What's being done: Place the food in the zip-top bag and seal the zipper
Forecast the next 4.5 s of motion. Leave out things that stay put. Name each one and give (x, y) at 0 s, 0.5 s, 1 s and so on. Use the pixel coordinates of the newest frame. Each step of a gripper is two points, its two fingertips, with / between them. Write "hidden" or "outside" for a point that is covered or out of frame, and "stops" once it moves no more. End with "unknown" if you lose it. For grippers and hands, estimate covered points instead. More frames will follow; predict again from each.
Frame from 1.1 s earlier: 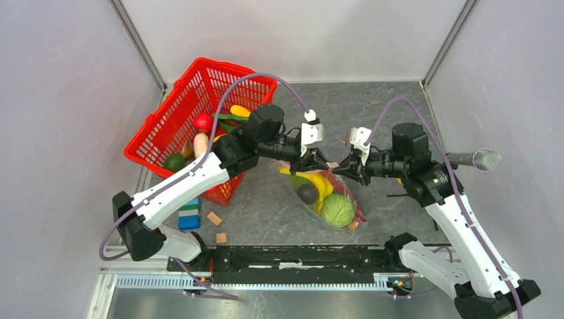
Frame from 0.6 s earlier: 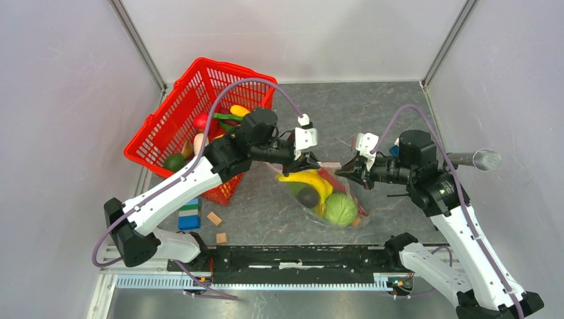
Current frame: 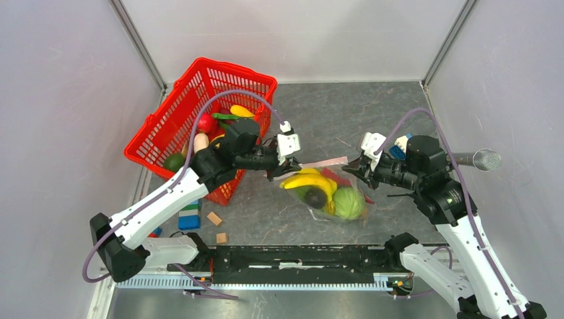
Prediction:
robot's left gripper: (300, 165)/(300, 167) (284, 167)/(285, 168) (273, 167)/(273, 169) (263, 152)/(275, 173) (257, 135)/(275, 159) (257, 131)/(276, 154) (256, 130)/(276, 153) (254, 129)/(274, 152) (241, 119)/(266, 134) (217, 120)/(244, 117)
robot's right gripper: (344, 166)/(344, 166) (347, 163)/(347, 163) (352, 159)/(352, 159) (350, 160)/(350, 160) (330, 164)/(330, 164) (320, 183)/(321, 171) (319, 188)/(321, 165) (322, 168)/(335, 148) (332, 144)/(353, 123) (353, 128)/(381, 123)

